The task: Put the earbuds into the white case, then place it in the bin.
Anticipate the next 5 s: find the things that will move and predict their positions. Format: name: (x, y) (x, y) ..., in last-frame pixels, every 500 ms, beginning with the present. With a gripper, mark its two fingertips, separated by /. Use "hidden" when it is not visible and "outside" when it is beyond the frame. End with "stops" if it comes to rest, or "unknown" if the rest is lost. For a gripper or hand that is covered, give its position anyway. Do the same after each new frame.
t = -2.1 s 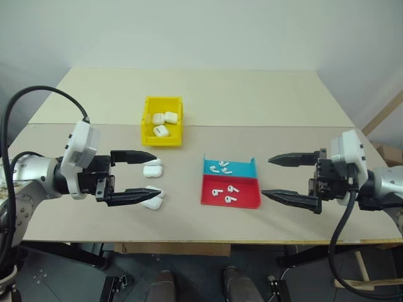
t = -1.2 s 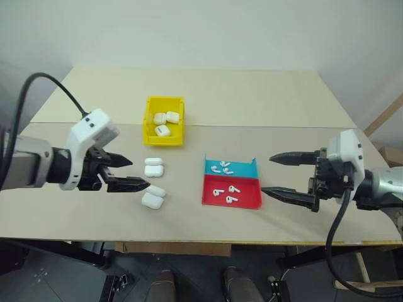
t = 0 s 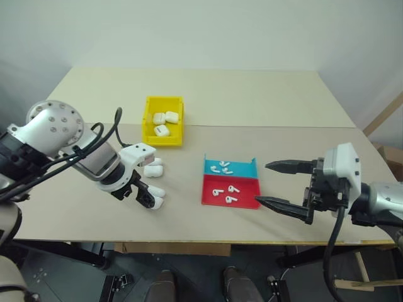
white earbud case: (153, 198) (155, 198) (157, 198) (157, 198) (157, 198) (157, 198) (156, 196) (163, 170) (170, 143) (175, 139) (179, 147)
left gripper: (140, 187)/(153, 206) (144, 189)/(157, 207) (145, 192)/(160, 209) (143, 196)/(165, 210) (143, 199)/(166, 210) (147, 198)/(168, 206) (146, 197)/(164, 203) (156, 170)/(174, 178) (166, 143)/(184, 154) (181, 135)/(188, 155) (191, 139)/(189, 166)
right gripper: (265, 166)/(254, 198) (264, 170)/(253, 202) (264, 171)/(253, 203) (265, 170)/(254, 203) (267, 170)/(255, 203) (268, 171)/(256, 204) (268, 171)/(256, 203) (268, 162)/(256, 194) (268, 153)/(256, 184) (264, 146)/(253, 178) (254, 152)/(246, 180)

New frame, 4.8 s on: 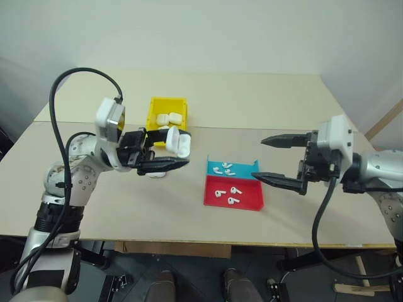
white earbud case: (178, 142) (179, 155) (182, 166) (184, 171) (183, 172) (181, 174) (180, 161) (183, 147) (191, 146) stops
white earbud: (234, 200) (234, 200) (234, 200) (231, 200) (230, 199) hidden hidden (225, 108) (193, 131) (196, 136) (196, 137)
left gripper: (191, 135)/(190, 161) (192, 146)/(189, 174) (196, 157)/(190, 186) (198, 162)/(193, 192) (197, 162)/(192, 192) (194, 164)/(190, 194) (195, 153)/(190, 182) (198, 139)/(193, 167) (201, 138)/(201, 165) stops
right gripper: (261, 142)/(251, 174) (245, 168)/(240, 188) (233, 188)/(233, 202) (231, 194)/(231, 206) (229, 195)/(230, 205) (229, 197)/(229, 203) (226, 154)/(225, 159) (220, 108)/(217, 113) (190, 130)/(186, 137) (194, 133)/(190, 142) (213, 122)/(206, 140)

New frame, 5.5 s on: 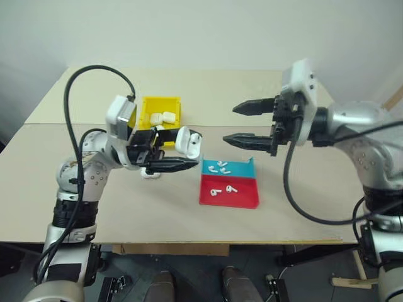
white earbud case: (188, 143) (180, 144) (175, 144) (173, 145) (173, 146) (173, 146) (173, 146) (172, 148) (171, 148) (169, 149) (168, 150)
white earbud: (195, 138) (186, 139) (181, 139) (179, 140) (178, 141) (178, 142) (178, 142) (178, 143) (176, 143) (174, 144) (172, 145)
white earbud: (223, 164) (220, 164) (220, 164) (220, 164) (219, 164) (219, 164) (219, 164) (218, 164) (216, 164) stops
left gripper: (202, 135)/(199, 163) (193, 136)/(192, 164) (188, 136)/(188, 163) (186, 137)/(186, 164) (185, 137)/(186, 165) (184, 138)/(186, 165) (184, 138)/(186, 165) (183, 139)/(185, 167) (182, 139)/(184, 166) (180, 140)/(183, 167) (179, 141)/(181, 168)
right gripper: (232, 110)/(222, 138) (225, 140)/(223, 156) (220, 158)/(221, 167) (219, 164)/(221, 172) (219, 165)/(221, 172) (221, 154)/(222, 162) (222, 155)/(224, 163) (218, 160)/(221, 167) (216, 160)/(219, 167) (214, 160)/(216, 167) (213, 161)/(215, 167)

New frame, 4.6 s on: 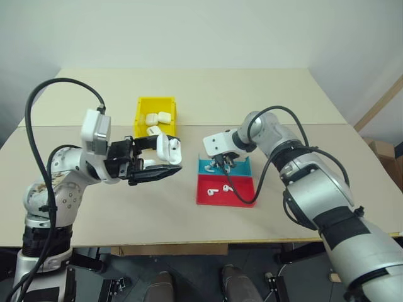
white earbud case: (169, 149) (167, 150) (167, 150) (159, 145) (160, 139) (168, 135) (172, 135) (176, 134) (178, 134) (179, 133) (190, 145)
white earbud: (174, 144) (172, 145) (172, 145) (164, 140) (165, 134) (172, 131) hidden hidden hidden (184, 129) (197, 142)
white earbud: (215, 164) (215, 164) (215, 164) (208, 143) (212, 123) (209, 107) (197, 117) (186, 127) (180, 134) (184, 140) (194, 153)
left gripper: (180, 140)/(183, 167) (178, 142)/(181, 169) (178, 142)/(181, 169) (170, 136)/(173, 163) (171, 130)/(174, 157) (179, 127)/(181, 153) (183, 127)/(185, 153) (187, 127)/(188, 152) (190, 126)/(191, 152) (191, 126)/(190, 152) (204, 139)/(198, 166)
right gripper: (213, 160)/(215, 167) (213, 162)/(215, 167) (213, 162)/(215, 166) (207, 140)/(205, 147) (212, 121)/(209, 127) (207, 104)/(204, 111) (196, 114)/(193, 122) (185, 124)/(181, 132) (183, 129)/(178, 139) (202, 124)/(195, 148) (196, 113)/(194, 120)

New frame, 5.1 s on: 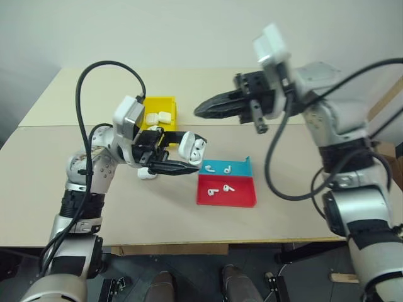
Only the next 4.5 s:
white earbud case: (192, 148) (194, 149) (194, 148) (188, 143) (187, 143) (169, 123) (157, 107) (160, 111) (161, 123) (161, 123)
left gripper: (207, 141)/(200, 169) (208, 142)/(201, 170) (199, 136)/(198, 165) (193, 133)/(194, 160) (191, 133)/(193, 158) (168, 116)/(178, 134) (148, 104)/(167, 112) (148, 107)/(167, 109) (141, 105)/(166, 112) (145, 140)/(160, 169)
right gripper: (195, 111)/(194, 114) (183, 128)/(183, 131) (199, 132)/(199, 135) (203, 121)/(203, 124) (195, 134)/(195, 137) (226, 134)/(226, 137) (233, 141)/(233, 144) (233, 137)/(233, 139) (238, 140)/(238, 143) (249, 155)/(249, 158)

